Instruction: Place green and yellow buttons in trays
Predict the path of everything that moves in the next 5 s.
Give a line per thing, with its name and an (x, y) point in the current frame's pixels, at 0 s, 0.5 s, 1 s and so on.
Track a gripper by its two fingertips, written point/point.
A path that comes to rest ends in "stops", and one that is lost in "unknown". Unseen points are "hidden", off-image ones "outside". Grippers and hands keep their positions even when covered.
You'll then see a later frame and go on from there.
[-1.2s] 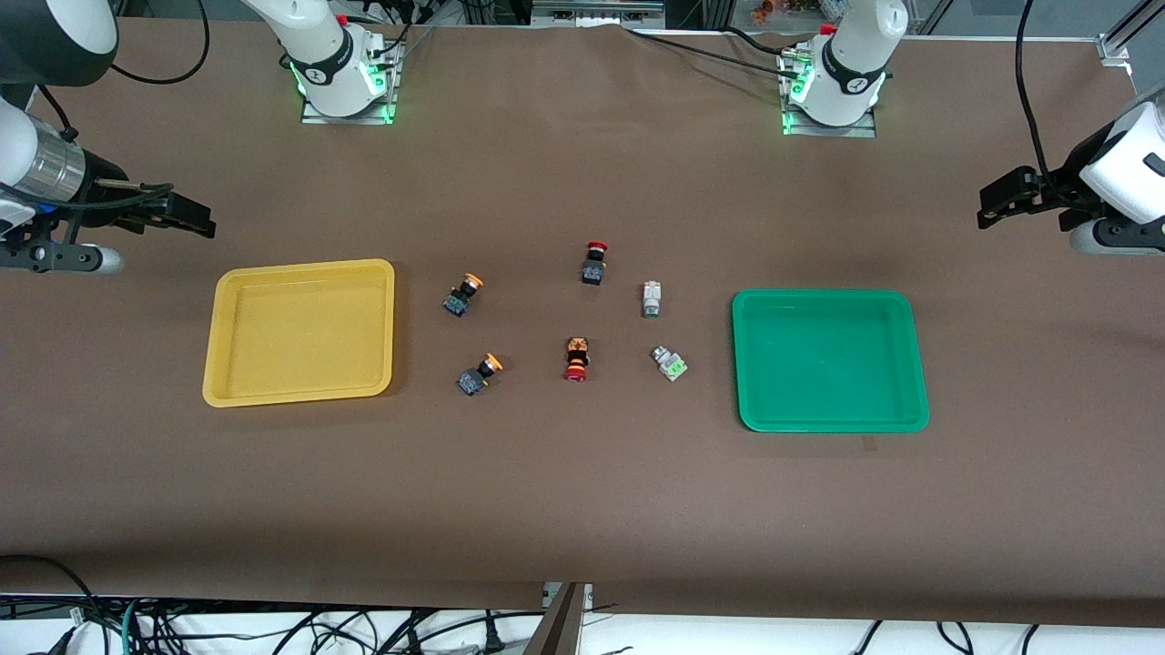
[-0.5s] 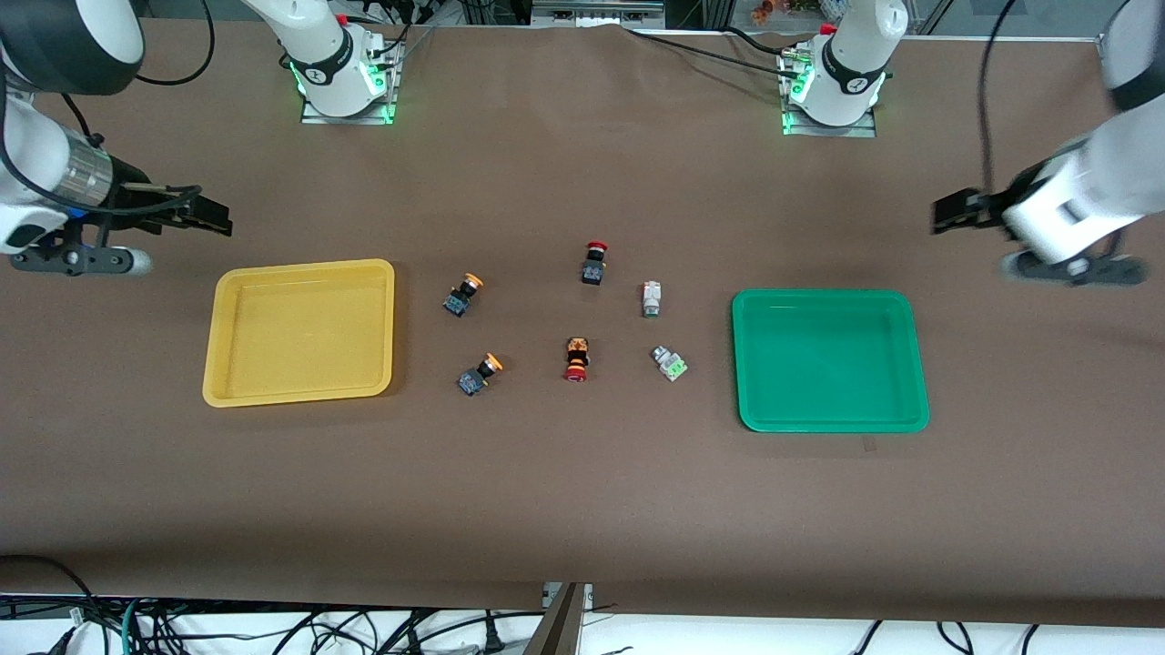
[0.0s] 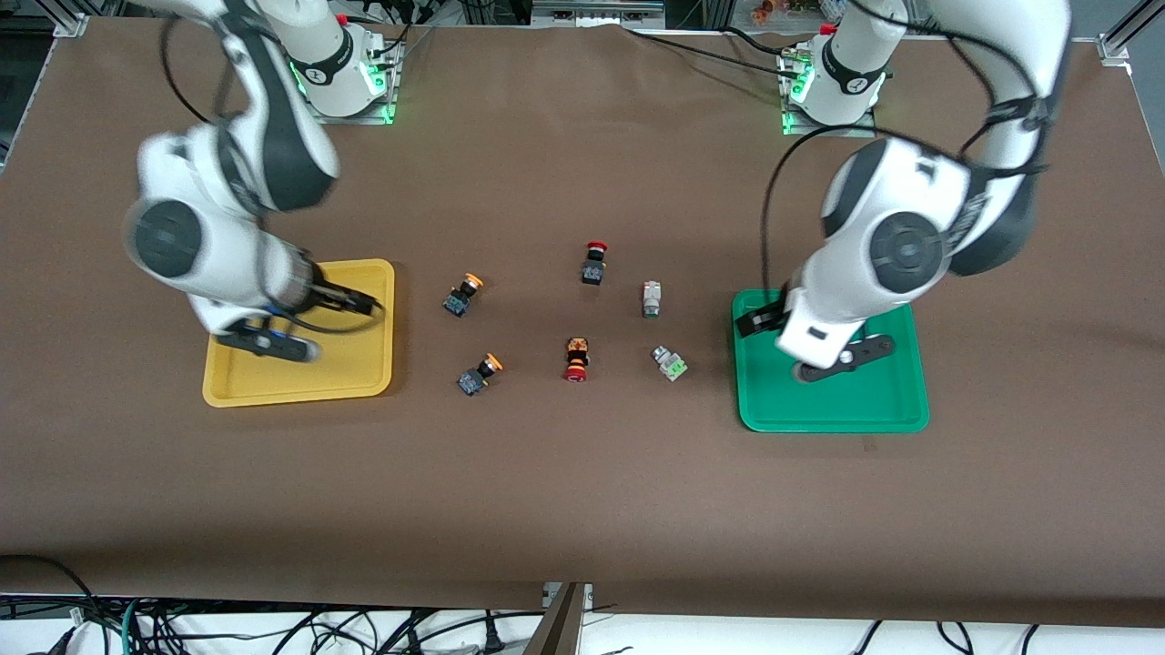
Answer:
yellow-capped black button: (479, 375) (479, 375) (479, 375) (479, 375) (444, 367) (345, 351) hidden hidden hidden (306, 327) (306, 327)
white and green button: (670, 362) hidden hidden hidden hidden (797, 373) stops
white button with green cap: (652, 298) (652, 298) (652, 298) (652, 298) (652, 298) (652, 298) hidden hidden hidden hidden (850, 369)
robot's left gripper: (744, 330)/(797, 310) (668, 376)/(706, 348) (655, 374)/(681, 355) (702, 368)/(721, 357) (799, 382)/(820, 378) (727, 350)/(778, 346) (626, 288)/(673, 294) (633, 297)/(660, 300) (735, 312)/(753, 317) (850, 357)/(868, 365) (848, 350)/(902, 370)
robot's right gripper: (316, 297)/(369, 310) (435, 363)/(467, 398) (468, 366)/(495, 402) (466, 363)/(492, 397) (455, 370)/(467, 386) (330, 345)/(346, 360) (294, 327)/(312, 337) (331, 307)/(373, 334) (442, 296)/(474, 326) (443, 282)/(475, 312) (456, 293)/(473, 309)

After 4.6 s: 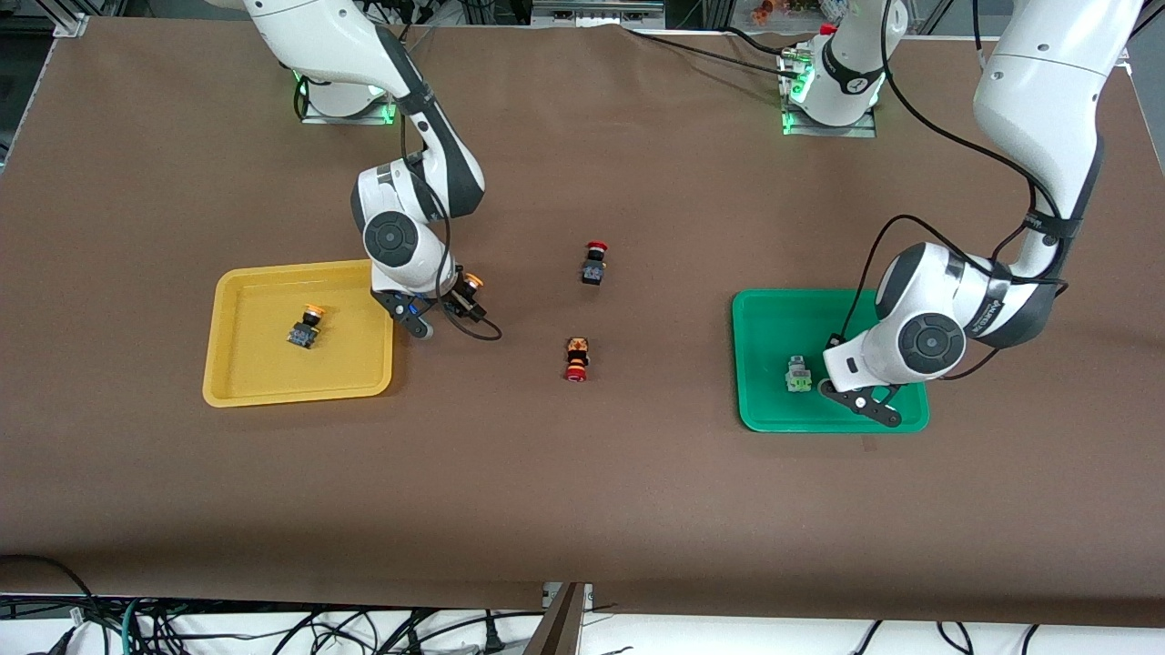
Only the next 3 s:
yellow-capped black button: (462, 293) (459, 298) (374, 311) (343, 323) stops
robot's left gripper: (844, 357)/(867, 368) (860, 337)/(920, 358) (953, 257)/(1031, 271) (962, 215)/(1038, 226) stops
robot's right gripper: (444, 281)/(476, 311) (456, 295)/(471, 309) (371, 306)/(388, 321) (326, 316)/(344, 329) (323, 312)/(362, 339) (244, 288)/(297, 312) (178, 255)/(238, 273)

